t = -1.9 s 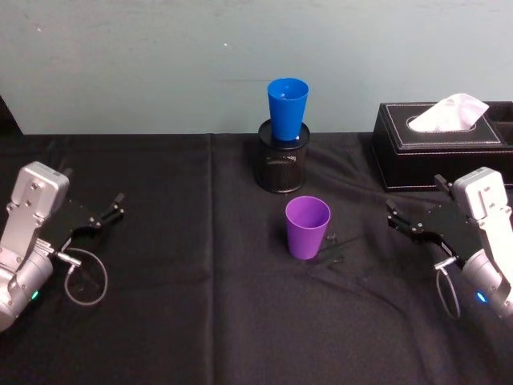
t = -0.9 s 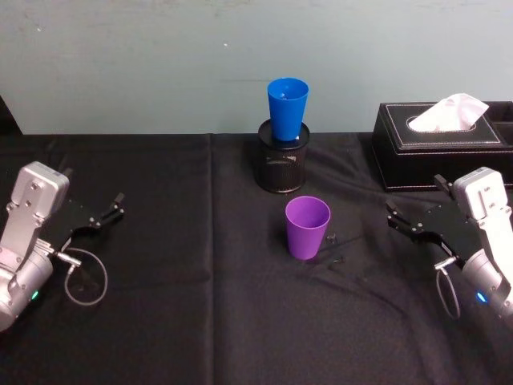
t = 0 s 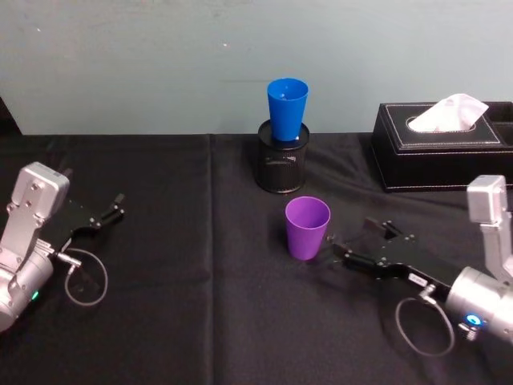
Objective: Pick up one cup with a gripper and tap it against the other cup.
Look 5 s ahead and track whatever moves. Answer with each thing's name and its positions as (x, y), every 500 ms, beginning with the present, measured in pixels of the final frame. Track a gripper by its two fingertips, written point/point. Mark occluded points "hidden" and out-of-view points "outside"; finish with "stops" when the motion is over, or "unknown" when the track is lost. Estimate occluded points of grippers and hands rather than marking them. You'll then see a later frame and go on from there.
purple plastic cup: (307, 226) (307, 226) (307, 226) (308, 226) (308, 225) (313, 202) (313, 189) stops
robot's right gripper: (336, 246)/(366, 222) (305, 238)/(336, 214) (287, 235)/(319, 210) (284, 225)/(316, 201) (287, 224)/(312, 204) (294, 198)/(319, 180) (291, 183)/(317, 165) stops

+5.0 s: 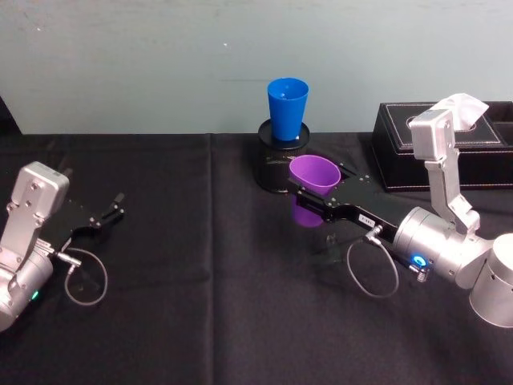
purple plastic cup: (313, 188) (313, 188) (313, 188) (313, 188) (313, 188) (313, 188) (313, 188) (313, 188) (305, 168) (298, 148) (296, 137)
robot's right gripper: (292, 183)/(318, 166) (292, 183)/(318, 166) (292, 183)/(318, 166) (292, 183)/(318, 166) (292, 183)/(318, 166) (292, 183)/(318, 166) (292, 183)/(318, 166) (291, 183)/(318, 166) (285, 156)/(314, 142) (276, 134)/(306, 124) (275, 123)/(305, 115)

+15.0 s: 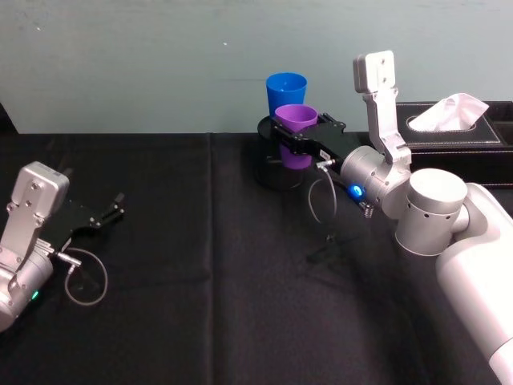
purple plastic cup: (296, 135) (296, 135) (296, 135) (296, 136) (302, 164) (307, 193) (308, 209) (309, 225) stops
robot's right gripper: (275, 123)/(305, 114) (275, 123)/(305, 114) (275, 123)/(305, 114) (275, 123)/(305, 114) (277, 151)/(307, 140) (289, 200)/(321, 186) (284, 214)/(316, 200) (283, 206)/(327, 188) (352, 166)/(402, 156) (381, 183)/(431, 173) (377, 189)/(427, 179)

